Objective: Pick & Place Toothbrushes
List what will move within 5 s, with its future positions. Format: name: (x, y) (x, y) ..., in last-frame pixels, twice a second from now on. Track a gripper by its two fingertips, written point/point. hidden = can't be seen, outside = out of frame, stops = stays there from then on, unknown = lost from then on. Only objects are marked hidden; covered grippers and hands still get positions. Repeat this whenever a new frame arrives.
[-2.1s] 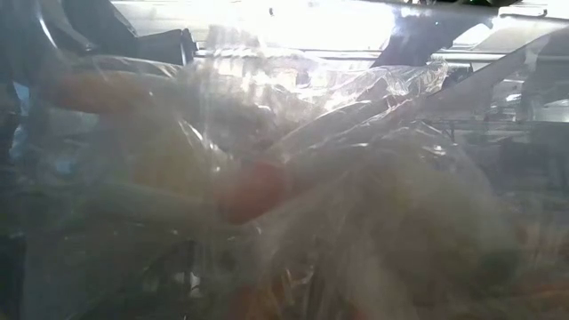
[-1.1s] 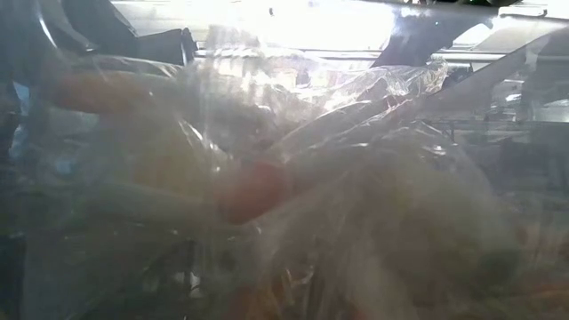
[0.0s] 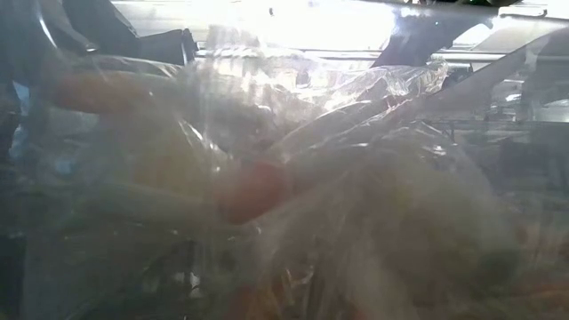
robot's left gripper: (143, 213)/(145, 213) (143, 213)/(145, 213) (144, 212)/(146, 213) (156, 204)/(159, 204) (181, 184)/(183, 184) (216, 149)/(218, 149) (252, 98)/(254, 97) (277, 41)/(279, 40) (297, 13)/(299, 11) (313, 0)/outside (360, 10)/(365, 4)

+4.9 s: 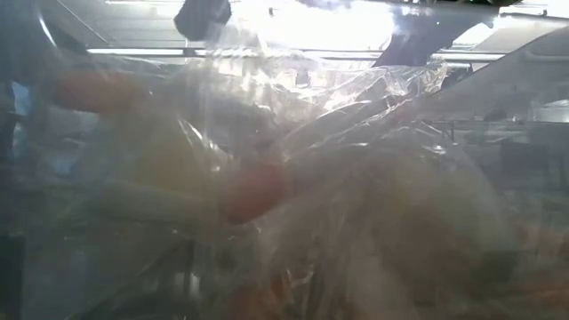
toothbrush in clear plastic bag: hidden (258, 13) (212, 24) (189, 54) (194, 70) stops
robot's left gripper: (343, 10)/(347, 4) (366, 75)/(372, 69) (366, 83)/(379, 69) (363, 110)/(398, 76) (367, 79)/(398, 44) (339, 31)/outside outside outside outside (150, 10)/(156, 1) (162, 40)/(159, 35)

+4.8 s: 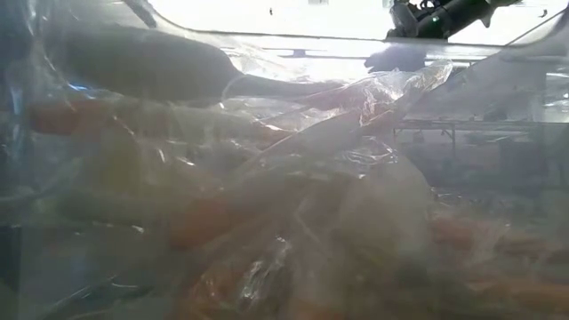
robot's left gripper: (156, 27)/(156, 20) (168, 50)/(160, 48) (167, 61)/(153, 59) (152, 82)/(135, 79) (137, 133)/(117, 131) (126, 162)/(103, 160) (119, 178)/(95, 176) (115, 192)/(91, 191) (114, 214)/(90, 214) (108, 213)/(102, 213) (129, 177)/(125, 177)
robot's right gripper: (366, 66)/(370, 74) (366, 68)/(371, 76) (366, 68)/(371, 76) (365, 66)/(369, 74) (366, 68)/(371, 77) (366, 68)/(371, 77) (366, 68)/(371, 77) (361, 84)/(366, 92) (356, 89)/(361, 97) stops

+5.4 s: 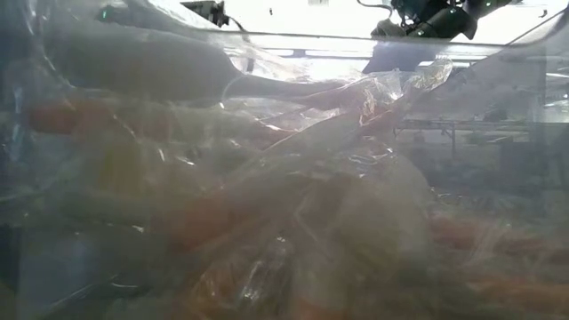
slim toothbrush: hidden hidden hidden hidden hidden hidden hidden (307, 29) (314, 20) (323, 9) (328, 12)
robot's left gripper: (123, 187)/(118, 187) (115, 199)/(108, 199) (127, 195)/(108, 195) (124, 195)/(118, 195) (117, 192)/(117, 192) (159, 155)/(159, 155) (234, 105)/(234, 105) (294, 42)/(294, 42) (312, 18)/(312, 18) (319, 7)/(319, 7) (329, 21)/(329, 21)
robot's right gripper: (355, 86)/(360, 95) (356, 86)/(360, 96) (356, 87)/(360, 96) (356, 87)/(360, 96) (356, 87)/(360, 96) (357, 77)/(360, 88) (380, 19)/(379, 34) outside/(382, 1) outside outside/(333, 9) outside/(328, 1)

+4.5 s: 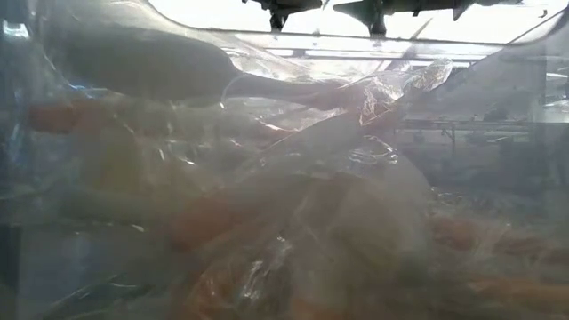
slim toothbrush: (323, 9) (328, 12) (333, 16) (336, 18) (336, 18) (336, 19) (337, 20) (339, 21) (341, 24) hidden hidden
robot's left gripper: (319, 7)/(319, 7) (329, 21)/(329, 21) (330, 18)/(330, 18) (330, 18)/(330, 18) (330, 19)/(330, 16) (329, 24)/(331, 12) (330, 23)/(332, 10) (326, 16)/(326, 4) (292, 16)/(291, 4) (257, 21)/(255, 8) (254, 22)/(252, 8)
robot's right gripper: outside/(333, 9) outside/(328, 1) outside outside outside outside outside outside (332, 9)/(332, 10) (349, 66)/(349, 66) (368, 107)/(369, 107)

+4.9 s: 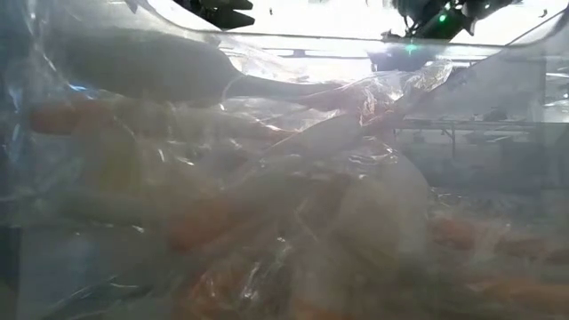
robot's left gripper: (254, 22)/(252, 8) (254, 22)/(252, 8) (254, 22)/(252, 9) (251, 29)/(249, 15) (251, 29)/(249, 15) (253, 25)/(252, 10) (242, 31)/(238, 17) (215, 65)/(209, 57) (203, 101)/(195, 96) (197, 158)/(187, 155) (184, 195)/(173, 194)
robot's right gripper: (369, 99)/(369, 99) (373, 142)/(374, 142) (383, 152)/(385, 152) (380, 150)/(388, 152) (364, 80)/(371, 86) (357, 23)/(359, 31) (356, 23)/(358, 31) (356, 24)/(358, 31) (356, 26)/(359, 34) (358, 31)/(360, 39) (357, 34)/(360, 42)

